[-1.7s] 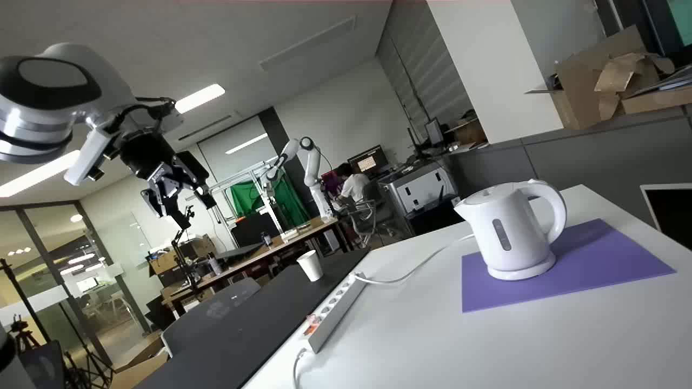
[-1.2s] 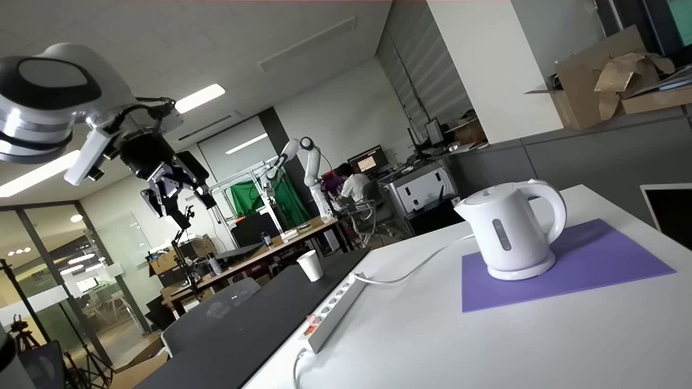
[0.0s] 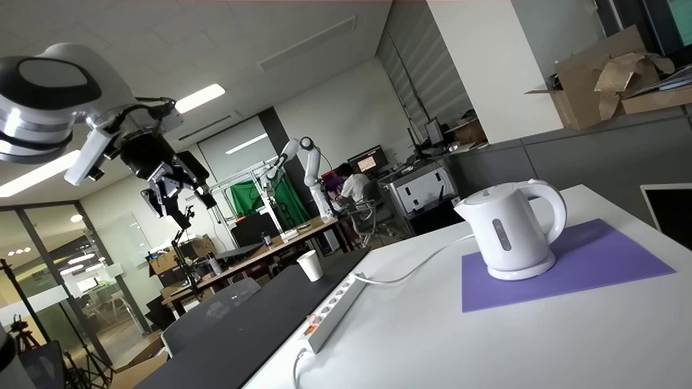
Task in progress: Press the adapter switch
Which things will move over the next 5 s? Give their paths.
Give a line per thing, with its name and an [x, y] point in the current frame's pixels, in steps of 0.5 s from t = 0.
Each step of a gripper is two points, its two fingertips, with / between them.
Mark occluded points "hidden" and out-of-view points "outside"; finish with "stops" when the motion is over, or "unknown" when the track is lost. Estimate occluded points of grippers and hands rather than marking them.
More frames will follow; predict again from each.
gripper: [212, 207]/[188, 227] [251, 200]/[227, 220] [303, 215]/[286, 229] [320, 241]/[315, 244] [296, 271]/[296, 271] [294, 273]/[294, 273] [294, 274]/[294, 274] [293, 287]/[293, 287] [294, 301]/[294, 301] [295, 311]/[295, 311] [296, 315]/[296, 315]

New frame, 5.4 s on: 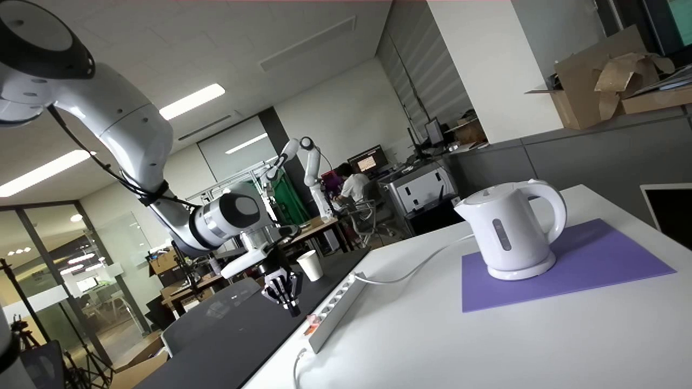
gripper: [296, 315]/[296, 315] [296, 316]/[295, 317] [298, 321]/[298, 322] [303, 326]/[303, 326] [308, 327]/[308, 328] [313, 327]/[313, 327] [315, 325]/[315, 325] [317, 326]/[316, 326] [317, 326]/[317, 326] [310, 316]/[310, 316] [298, 304]/[297, 304]

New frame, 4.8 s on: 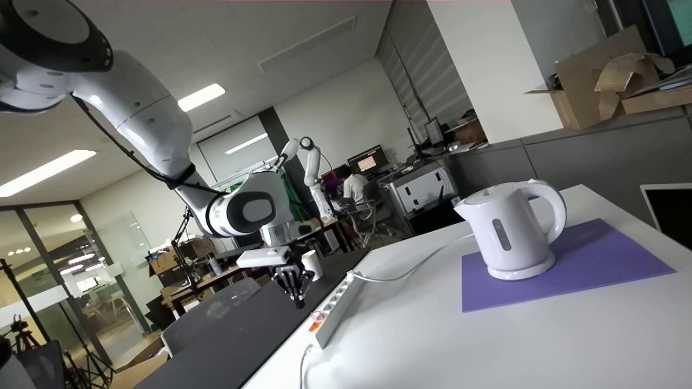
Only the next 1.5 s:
gripper: [301, 307]/[301, 307] [296, 304]/[294, 304] [311, 300]/[294, 304] [318, 295]/[290, 304]

